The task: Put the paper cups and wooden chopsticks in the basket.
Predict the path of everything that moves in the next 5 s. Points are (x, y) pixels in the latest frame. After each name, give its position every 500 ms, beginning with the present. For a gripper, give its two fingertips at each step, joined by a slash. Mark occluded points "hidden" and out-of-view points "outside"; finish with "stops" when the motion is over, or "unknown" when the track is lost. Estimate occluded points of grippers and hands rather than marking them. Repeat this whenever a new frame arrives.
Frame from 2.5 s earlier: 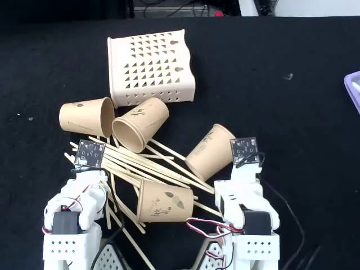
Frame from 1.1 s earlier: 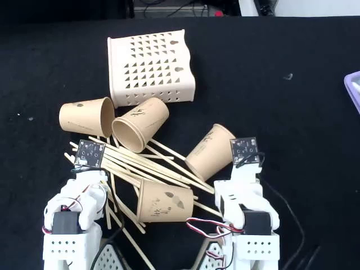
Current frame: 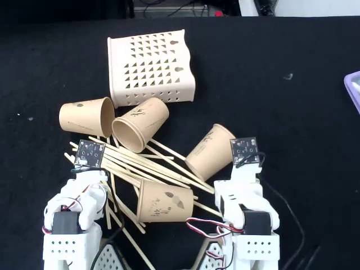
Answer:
beige plastic basket: (151, 69) (151, 69) (151, 69) (151, 69) (151, 69) (150, 68) (147, 65) (143, 62) (104, 56) (96, 54) (97, 55)
brown paper cup: (211, 152) (200, 142) (188, 131) (182, 125) (182, 125) (182, 125) (182, 125) (182, 125) (177, 123) (172, 121) (173, 121)
stack of brown paper cups: (140, 124) (140, 124) (140, 124) (140, 124) (140, 124) (140, 124) (139, 124) (139, 124) (136, 122) (132, 116) (131, 116)
left gripper: (90, 164)/(94, 165) (87, 163)/(93, 164) (84, 162)/(92, 163) (78, 144)/(91, 145) (69, 103)/(92, 102) (68, 77)/(94, 75) (80, 73)/(100, 72) (92, 68)/(106, 69) (80, 74)/(93, 71) (62, 75)/(75, 72) (76, 73)/(93, 64)
right gripper: (231, 157)/(236, 157) (232, 144)/(251, 141) (234, 130)/(266, 125) (230, 115)/(272, 109) (219, 97)/(262, 93) (212, 88)/(254, 85) (211, 94)/(251, 91) (210, 99)/(247, 96) (198, 102)/(235, 97) (195, 105)/(232, 99) (198, 106)/(237, 99)

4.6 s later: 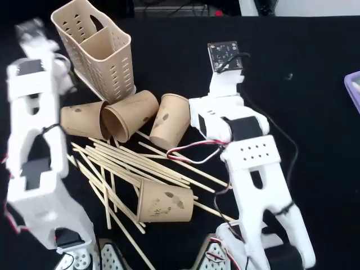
beige plastic basket: (96, 54) (98, 55) (112, 59) (135, 66) (158, 73) (171, 79) (177, 83) (181, 83) (181, 78) (180, 73) (175, 72)
brown paper cup: (172, 121) (173, 121) (176, 123) (182, 126) (187, 129) stops
stack of brown paper cups: (130, 115) (132, 117) (134, 119) (136, 122) (139, 125) (138, 126) (136, 127) (136, 125) (138, 121) (140, 116) (140, 117)
left gripper: (59, 74)/(71, 72) (80, 73)/(98, 62) (100, 74)/(117, 64) (119, 79)/(131, 74) (138, 83)/(145, 83) (148, 86)/(154, 89) (153, 88)/(159, 92) (152, 86)/(159, 89) (142, 77)/(152, 79) (132, 68)/(145, 69) (124, 64)/(137, 65)
right gripper: (195, 105)/(232, 99) (199, 106)/(238, 99) (205, 99)/(245, 94) (212, 88)/(251, 87) (219, 77)/(257, 79) (219, 73)/(255, 74) (214, 72)/(248, 71) (212, 71)/(244, 69) (214, 69)/(245, 69) (216, 67)/(247, 69) (212, 70)/(243, 70)

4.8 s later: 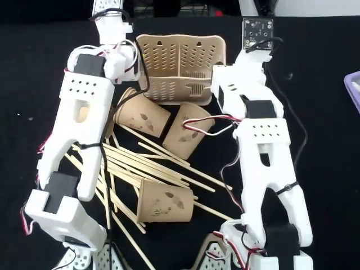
beige plastic basket: (180, 70) (167, 74) (160, 76) (154, 74) (154, 75) (155, 74) stops
brown paper cup: (189, 130) (189, 130) (188, 133) (207, 145) (206, 144) (207, 144) (208, 144) (207, 144) (207, 144) (208, 153) (211, 157)
stack of brown paper cups: (142, 113) (138, 123) stops
left gripper: (127, 62)/(141, 63) (119, 67)/(130, 69) (111, 69)/(121, 69) (109, 63)/(119, 63) (106, 69)/(120, 67) (98, 60)/(118, 56) (78, 63)/(102, 57) (64, 93)/(90, 89) (69, 137)/(94, 130) (77, 156)/(99, 147) (82, 158)/(100, 151)
right gripper: (217, 66)/(247, 69) (205, 74)/(235, 72) (198, 81)/(227, 75) (192, 65)/(223, 61) (191, 65)/(220, 60) (196, 49)/(230, 43) (206, 56)/(242, 45) (210, 107)/(242, 89) (210, 141)/(234, 119) (213, 155)/(228, 130) (215, 162)/(228, 138)

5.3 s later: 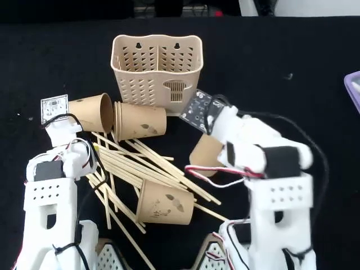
brown paper cup: (213, 150) (211, 150) (231, 123) (227, 48) (208, 37) (188, 44) (179, 61) stops
brown paper cup: (165, 204) (165, 204) (165, 204) (165, 204) (165, 204) (165, 204) (165, 204) (165, 204) (165, 204) (165, 204) (160, 191)
left gripper: (83, 159)/(100, 151) (83, 159)/(100, 151) (83, 159)/(100, 151) (83, 159)/(100, 151) (83, 159)/(100, 151) (83, 159)/(100, 151) (83, 159)/(100, 151) (83, 160)/(100, 152) (90, 165)/(116, 163) (117, 183)/(148, 191) (130, 184)/(158, 195)
right gripper: (213, 157)/(232, 140) (208, 160)/(226, 142) (222, 135)/(243, 118) (213, 60)/(237, 42) (196, 49)/(218, 31) (180, 55)/(199, 38) (172, 48)/(201, 29) (184, 62)/(252, 30) (205, 120)/(266, 93) (219, 147)/(261, 133) (226, 146)/(266, 137)

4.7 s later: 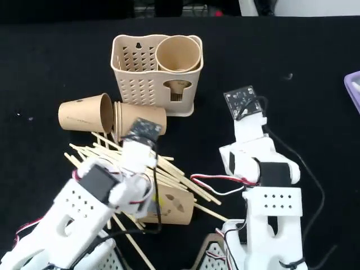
brown paper cup: (165, 204) (156, 182) (147, 160) (147, 126) (153, 84) (158, 43) (160, 48) (172, 45) (176, 53) (178, 58) (178, 58)
left gripper: (132, 194)/(162, 205) (129, 178)/(155, 188) (126, 161)/(148, 171) (130, 131)/(149, 142) (137, 92)/(154, 104) (145, 53)/(160, 65) (148, 58)/(163, 69) (143, 45)/(166, 65) (150, 48)/(174, 59) (159, 49)/(183, 56) (150, 60)/(174, 66)
right gripper: (224, 148)/(264, 137) (227, 145)/(267, 136) (230, 141)/(270, 135) (232, 139)/(269, 137) stops

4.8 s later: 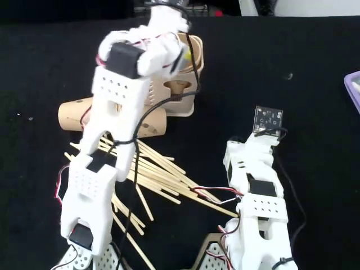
brown paper cup: (87, 114) (87, 114) (87, 114) (87, 114) (81, 115) (65, 106) (55, 83) (90, 27) (146, 48) (181, 60) (183, 55)
left gripper: (166, 49)/(190, 56) (126, 75)/(151, 80) (86, 100)/(112, 104) (78, 115)/(104, 117) (77, 119)/(94, 120) (57, 114)/(69, 113) (40, 95)/(52, 93) (56, 38)/(71, 37) (118, 51)/(132, 51) (156, 58)/(169, 60) (156, 57)/(173, 59)

